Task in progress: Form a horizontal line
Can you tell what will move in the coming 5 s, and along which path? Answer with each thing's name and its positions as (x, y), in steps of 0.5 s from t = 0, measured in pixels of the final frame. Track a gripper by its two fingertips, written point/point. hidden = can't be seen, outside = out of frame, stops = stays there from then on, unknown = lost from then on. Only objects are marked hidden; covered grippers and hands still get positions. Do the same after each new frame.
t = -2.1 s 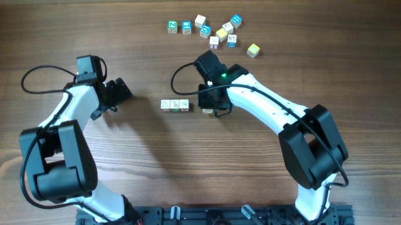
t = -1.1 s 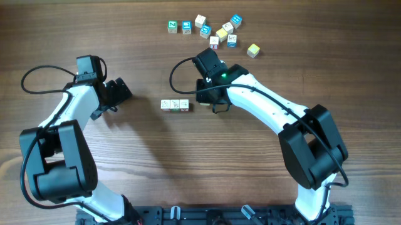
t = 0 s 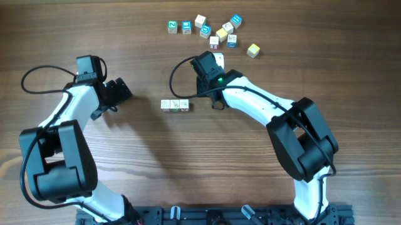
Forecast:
red letter A block: hidden hidden (202, 105) hidden (204, 108) (204, 108) (204, 108) (202, 108) (200, 107) (197, 105) (192, 103)
robot's right gripper: (204, 84)/(217, 84) (204, 92)/(212, 91) (197, 102)/(205, 102) (199, 100)/(208, 100) (199, 100)/(208, 100) (196, 93)/(213, 94) (220, 111)/(220, 111) (209, 107)/(209, 107) (206, 107)/(206, 107) (201, 113)/(203, 113) (201, 103)/(202, 103)

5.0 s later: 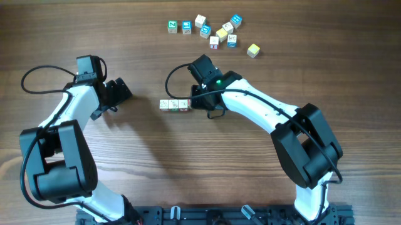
robot's right gripper: (200, 102)/(201, 102) (202, 48)/(203, 48) (188, 80)/(190, 80) (190, 81)/(190, 81) (190, 92)/(191, 92) (191, 96)/(191, 96) (202, 86)/(203, 86) (208, 77)/(235, 80) (197, 54)/(223, 58) (220, 51)/(221, 52) (243, 47)/(257, 52)

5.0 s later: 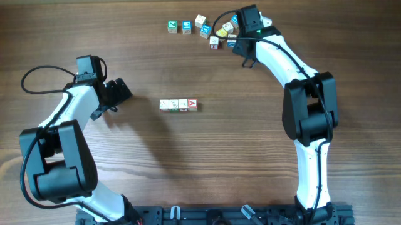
yellow-topped block: hidden hidden hidden hidden hidden (223, 99) (212, 103) stops
robot's right gripper: (243, 47)/(257, 52) (257, 62)/(275, 64) (256, 50)/(270, 50) (259, 49)/(267, 48) (243, 70)/(252, 70) (215, 102)/(222, 102) (208, 100)/(215, 101) (206, 97)/(219, 98) (226, 96)/(233, 98) (220, 101)/(220, 101) (222, 102)/(222, 102)

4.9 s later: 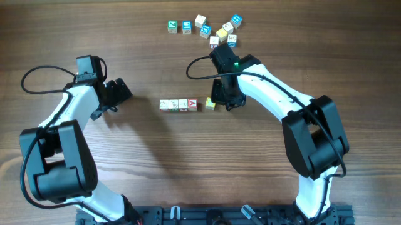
yellow-topped block: (211, 104) (209, 104) (207, 104) (204, 104) stops
robot's right gripper: (223, 102)/(223, 102) (221, 104)/(221, 104) (216, 101)/(216, 101) (211, 102)/(212, 102) (209, 98)/(210, 98) (210, 101)/(210, 101) (212, 103)/(213, 103) (243, 76)/(258, 81) (240, 60)/(266, 69) (239, 55)/(265, 64) (239, 55)/(265, 64)

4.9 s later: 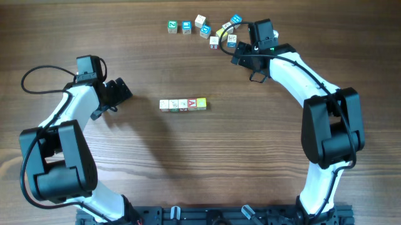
robot's left gripper: (101, 109)/(125, 94) (101, 109)/(125, 94) (88, 92)/(114, 75) (74, 85)/(102, 66) (72, 76)/(100, 60) (102, 118)/(130, 110) (107, 122)/(135, 116) (97, 124)/(125, 115) (97, 124)/(125, 115) (96, 123)/(128, 117) (96, 124)/(128, 117)

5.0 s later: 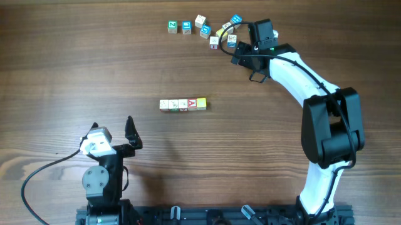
robot's right gripper: (239, 55)/(264, 64) (239, 55)/(264, 64) (244, 18)/(274, 30) (286, 3)/(321, 17) (274, 27)/(308, 40) (282, 75)/(309, 81) (292, 107)/(316, 108) (299, 108)/(322, 111) (293, 111)/(317, 116) (293, 111)/(317, 116) (287, 115)/(324, 112)

